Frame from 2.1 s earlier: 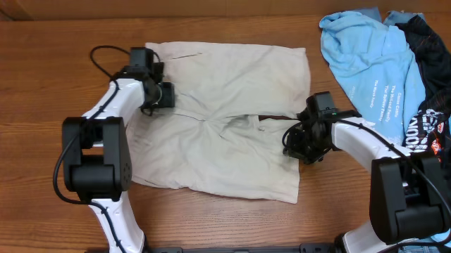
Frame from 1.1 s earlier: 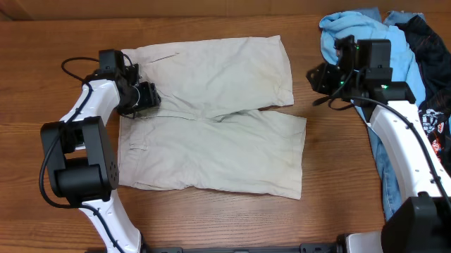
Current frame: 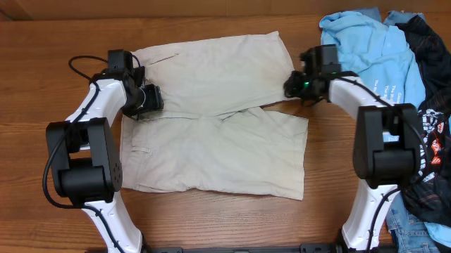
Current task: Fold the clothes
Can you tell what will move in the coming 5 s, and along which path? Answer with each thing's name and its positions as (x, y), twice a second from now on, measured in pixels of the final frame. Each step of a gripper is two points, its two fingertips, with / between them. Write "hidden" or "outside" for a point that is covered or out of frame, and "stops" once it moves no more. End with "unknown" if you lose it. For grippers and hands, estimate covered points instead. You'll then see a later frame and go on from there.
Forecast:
robot's left gripper: (145, 109)/(163, 104) (144, 109)/(163, 104) (131, 87)/(153, 83) (117, 100)/(143, 92) (129, 128)/(153, 121) (133, 185)/(159, 170) (137, 206)/(157, 184) (119, 208)/(137, 181) (125, 203)/(141, 179) (130, 194)/(137, 184) (132, 187)/(132, 187)
robot's right gripper: (287, 87)/(292, 88) (290, 88)/(296, 90) (313, 65)/(333, 69) (335, 90)/(357, 98) (333, 118)/(357, 129) (327, 152)/(351, 164) (323, 156)/(348, 168) (323, 154)/(349, 167) (323, 153)/(349, 166) (322, 151)/(349, 165) (318, 160)/(346, 175)

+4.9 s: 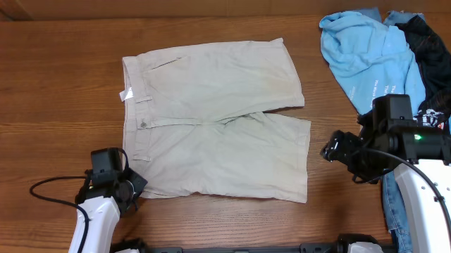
beige shorts: (214, 121) (213, 122) (212, 123) (211, 124) (208, 125) (206, 126) (210, 122) (215, 117) (212, 114) stops
robot's left gripper: (133, 189)/(133, 189) (125, 179)/(126, 179) (126, 186)/(127, 186) (125, 188)/(125, 187) (126, 191)/(126, 190) (118, 184)/(119, 184) (112, 178)/(113, 177) (109, 142)/(110, 142) (109, 126)/(110, 125) (110, 115)/(111, 113) (99, 120)/(113, 105)
robot's right gripper: (321, 155)/(348, 169) (300, 179)/(322, 195) (290, 198)/(306, 215) (292, 200)/(298, 207) (296, 203)/(296, 203) (311, 169)/(311, 169) (331, 140)/(331, 140) (313, 91)/(313, 91) (292, 68)/(293, 68) (287, 57)/(287, 57) (276, 54)/(288, 56)

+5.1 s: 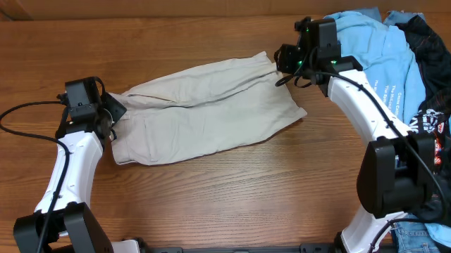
beige shorts: (210, 111) (210, 111) (210, 111) (209, 110) (208, 112) (205, 137) stops
robot's left gripper: (99, 121)/(113, 105) (115, 114)/(115, 114) (124, 106)/(124, 106) (123, 110)/(125, 108) (124, 124)/(131, 118) (121, 141)/(134, 130) stops
robot's right gripper: (276, 58)/(288, 60) (289, 82)/(294, 83) (282, 81)/(286, 82) (271, 69)/(276, 69) (268, 85)/(281, 86) (279, 119)/(290, 121) (285, 119)/(287, 119) (283, 112)/(290, 113) (278, 112)/(287, 113) (278, 112)/(278, 112) (274, 81)/(274, 81)

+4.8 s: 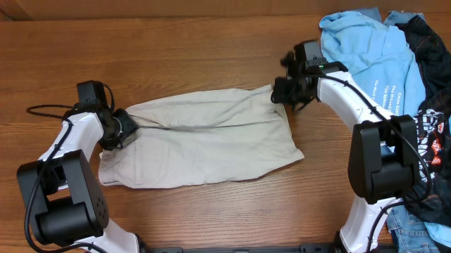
beige shorts: (202, 138) (203, 137) (202, 137) (192, 139) (189, 140) (189, 140) (187, 140) stops
robot's left gripper: (119, 140)/(132, 129) (119, 140)/(132, 128) (119, 140)/(133, 128) (104, 142)/(125, 128) (92, 146)/(122, 126) (110, 126)/(114, 123) (109, 132)/(114, 128) (101, 126)/(120, 108) (84, 152)/(112, 128) (78, 168)/(101, 141) (91, 172)/(112, 147)
robot's right gripper: (275, 95)/(275, 95) (281, 79)/(281, 79) (283, 82)/(291, 84) (301, 70)/(313, 73) (297, 89)/(310, 91) (296, 93)/(308, 94) (296, 94)/(308, 96) (296, 95)/(309, 96) (298, 97)/(310, 98) stops

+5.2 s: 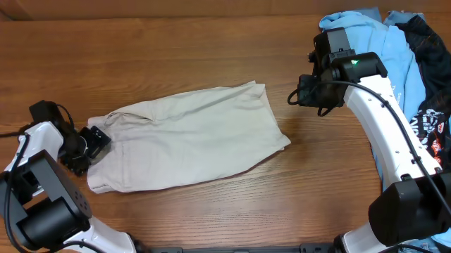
beige shorts: (185, 139) (185, 139) (182, 138) (166, 136) (150, 130) (143, 125) (152, 119) (164, 114) (169, 113) (173, 113) (183, 111)
robot's left gripper: (94, 167)/(111, 146) (106, 152)/(110, 147) (108, 151)/(109, 150) (78, 128)/(79, 127) (67, 105)/(67, 104) (78, 101)/(78, 101) (106, 91)/(107, 90) (132, 80)/(133, 79) (131, 82)/(132, 81) (138, 77)/(139, 76) (153, 74)/(155, 73)
robot's right gripper: (300, 99)/(313, 100) (300, 99)/(313, 100) (300, 99)/(313, 100) (267, 100)/(276, 100) (198, 123)/(205, 122) (163, 151)/(170, 149) (157, 160)/(164, 158) (155, 167)/(161, 166) (170, 163)/(175, 162) (234, 123)/(240, 124) (229, 142)/(235, 143)

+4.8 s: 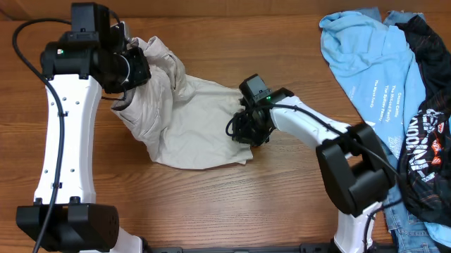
beige shorts: (179, 111) (189, 112) (195, 109) (202, 105) (204, 105) (205, 109) (206, 110) (209, 110) (214, 110) (215, 110) (217, 110)
robot's left gripper: (146, 75)/(147, 74) (171, 77)/(173, 76) (184, 76)/(206, 71) (191, 69)/(214, 63) (184, 78)/(212, 72) (195, 78)/(209, 77) (190, 78)/(220, 78) (186, 72)/(213, 72) (188, 71)/(211, 72) (191, 98)/(211, 98) (192, 124)/(206, 123)
robot's right gripper: (233, 141)/(239, 142) (224, 144)/(230, 145) (224, 145)/(230, 146) (224, 145)/(229, 146) (224, 145)/(229, 146) (224, 145)/(229, 146) (224, 145)/(229, 146) (249, 133)/(253, 134) (257, 102)/(262, 103) (249, 104)/(254, 106) (259, 117)/(264, 119)

